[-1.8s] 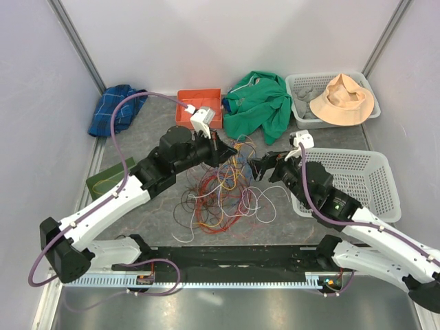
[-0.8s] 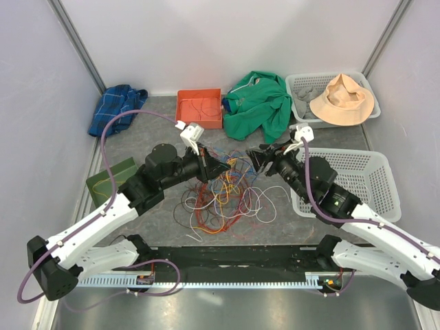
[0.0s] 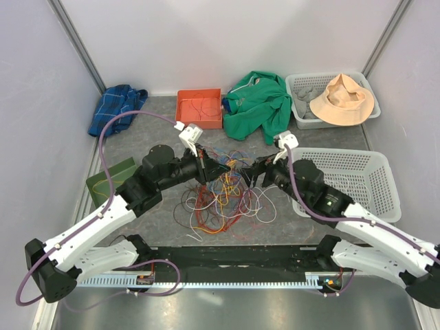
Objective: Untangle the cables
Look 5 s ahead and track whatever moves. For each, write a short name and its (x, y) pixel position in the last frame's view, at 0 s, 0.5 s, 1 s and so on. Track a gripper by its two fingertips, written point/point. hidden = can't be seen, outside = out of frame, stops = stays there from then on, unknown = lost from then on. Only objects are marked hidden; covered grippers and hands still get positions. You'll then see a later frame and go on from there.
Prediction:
long yellow cable: (224, 190) (232, 185) (236, 185) (234, 187) (233, 187) (229, 186) (221, 179) (212, 159) (190, 136) (168, 131) (174, 134)
thin pink wire: (224, 161) (220, 161) (216, 162) (214, 162) (214, 162) (214, 162) (214, 162) (212, 162) stops
white cable: (208, 210) (208, 212) (208, 214) (206, 217) (205, 219) (205, 219) (205, 215) (207, 210) (211, 213) (214, 224) (214, 224)
short yellow cable: (230, 184) (237, 189) (247, 194) (257, 200) (262, 204) (262, 204) stops
robot's left gripper: (229, 167)/(229, 167) (224, 171)/(224, 171) (200, 166)/(218, 171) (221, 171)/(232, 182) (226, 178)/(236, 185) (228, 176)/(228, 176) (205, 146)/(205, 146) (200, 127)/(200, 127) (179, 67)/(179, 67) (163, 54)/(163, 54) (182, 62)/(182, 62)
robot's right gripper: (239, 168)/(258, 159) (248, 153)/(248, 153) (258, 138)/(258, 138) (257, 142)/(257, 142) (256, 142)/(256, 142) (257, 142)/(257, 142) (245, 163)/(268, 156) (246, 164)/(266, 155) (242, 171)/(260, 161) (239, 175)/(255, 164) (210, 171)/(221, 159)

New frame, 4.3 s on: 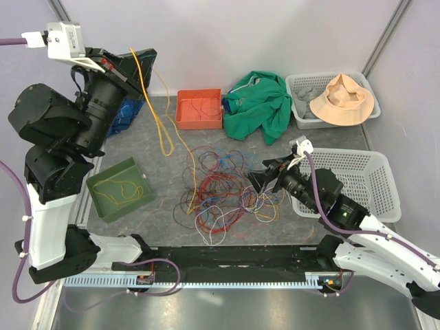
long yellow cable: (166, 130) (172, 133) (178, 136) (183, 138) (184, 139) (185, 139) (186, 143) (184, 152) (167, 160) (138, 162) (127, 160)
robot's left gripper: (155, 49)/(155, 49) (179, 60)/(179, 60) (183, 69)/(183, 69) (175, 77)/(175, 77) (177, 79)/(177, 79) (179, 80)/(179, 80) (181, 84)/(181, 84) (184, 135)/(184, 135) (151, 150)/(151, 150) (115, 172)/(115, 172) (94, 166)/(94, 166)
robot's right gripper: (245, 171)/(263, 161) (219, 175)/(231, 163) (197, 157)/(211, 148) (196, 152)/(211, 144) (201, 150)/(217, 142) (202, 158)/(214, 145) (197, 154)/(198, 153) (198, 125)/(198, 125) (174, 131)/(174, 131) (138, 149)/(138, 149) (120, 143)/(120, 143)

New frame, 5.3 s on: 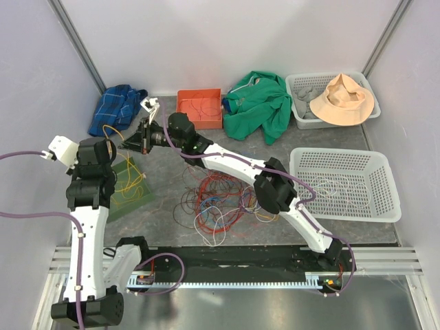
long yellow cable: (123, 161) (121, 167) (124, 171) (126, 178) (125, 188) (126, 195) (129, 200) (133, 205) stops
robot's left gripper: (92, 166)/(92, 166) (85, 158)/(85, 158) (101, 168)/(101, 168) (108, 176)/(108, 176) (106, 179)/(106, 179) (102, 192)/(111, 169) (117, 181)/(126, 158) (133, 181)/(143, 160) (135, 180)/(146, 160) (136, 182)/(147, 161) (134, 175)/(145, 155)
robot's right gripper: (120, 146)/(120, 146) (101, 154)/(101, 154) (117, 151)/(117, 151) (135, 171)/(135, 171) (121, 183)/(133, 171) (129, 187)/(143, 172) (126, 181)/(141, 166) (156, 177)/(170, 169) (147, 176)/(157, 171) (151, 179)/(151, 179) (141, 185)/(141, 185)

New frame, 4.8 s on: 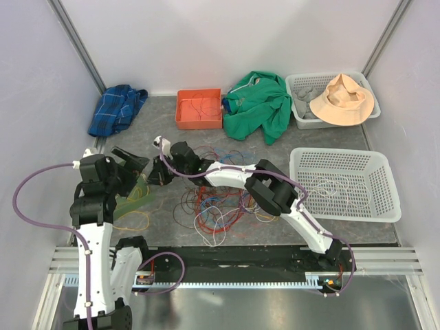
robot's left gripper: (135, 180)/(147, 160) (131, 172)/(142, 151) (130, 173)/(142, 152) (133, 183)/(145, 162) (137, 204)/(148, 184) (131, 216)/(142, 194) (130, 211)/(141, 190) (141, 196)/(158, 179) (146, 219)/(160, 199) (141, 224)/(151, 204) (145, 227)/(152, 212)
robot's right gripper: (146, 183)/(146, 183) (121, 187)/(130, 180) (137, 194)/(152, 182) (163, 189)/(178, 176) (173, 209)/(186, 196) (175, 198)/(190, 184) (187, 200)/(202, 187) (206, 201)/(222, 187) (211, 200)/(227, 186) (210, 203)/(225, 190) (212, 204)/(227, 192)

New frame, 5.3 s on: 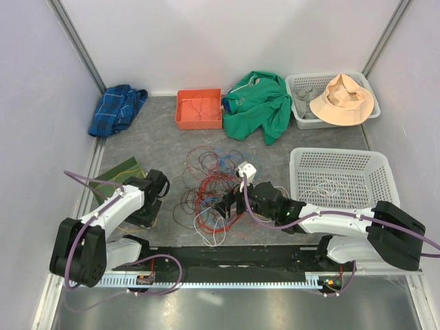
long yellow cable: (133, 208) (134, 208) (135, 203) (132, 194) (128, 194) (128, 195) (124, 192) (124, 192) (124, 192) (128, 194) (127, 193)
thin pink wire: (210, 164) (210, 164) (210, 164) (210, 164) (210, 164) (210, 164) (210, 164) (210, 164) (212, 157) (216, 108) (211, 92)
robot's left gripper: (147, 228)/(153, 214) (151, 218)/(151, 218) (154, 203)/(154, 203) (143, 170)/(143, 170) (128, 174)/(128, 174) (127, 174)/(136, 156) (199, 164)/(215, 160) (205, 175)/(219, 173) (212, 153)/(212, 153) (203, 94)/(203, 94) (208, 81)/(208, 81)
robot's right gripper: (213, 205)/(228, 192) (214, 204)/(229, 192) (214, 205)/(230, 192) (215, 206)/(230, 194) (217, 203)/(232, 191) (220, 203)/(236, 190) (236, 177)/(257, 167) (244, 183)/(266, 174) (248, 184)/(270, 175) (248, 182)/(269, 173) (221, 165)/(244, 153)

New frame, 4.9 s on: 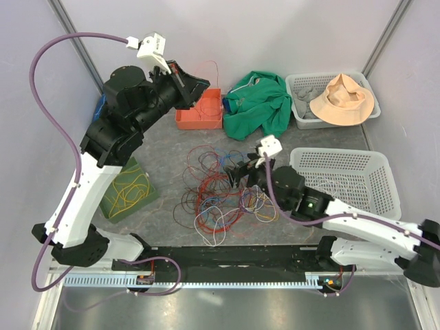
long yellow cable: (127, 193) (127, 193) (127, 193) (125, 193) (119, 190) (118, 188) (119, 187) (120, 185) (125, 190) (125, 194) (121, 194)
thin pink wire: (210, 91) (213, 95) (234, 103) (249, 108) (244, 108) (239, 114) (234, 119) (236, 120) (216, 74) (202, 49) (196, 56)
robot's left gripper: (208, 82)/(208, 82) (208, 84)/(208, 84) (192, 111)/(209, 109) (166, 145)/(190, 140) (187, 140)/(206, 146) (211, 133)/(226, 152) (226, 130)/(240, 148) (240, 134)/(240, 134) (230, 84)/(230, 84) (208, 34)/(208, 34) (202, 41)/(202, 41)
robot's right gripper: (225, 166)/(247, 154) (224, 146)/(228, 144) (235, 129)/(235, 129) (257, 97)/(257, 97) (253, 104)/(253, 104) (241, 109)/(241, 109) (237, 115)/(237, 115) (239, 115)/(239, 115) (243, 128)/(270, 120) (256, 155)/(280, 149) (251, 169)/(274, 163)

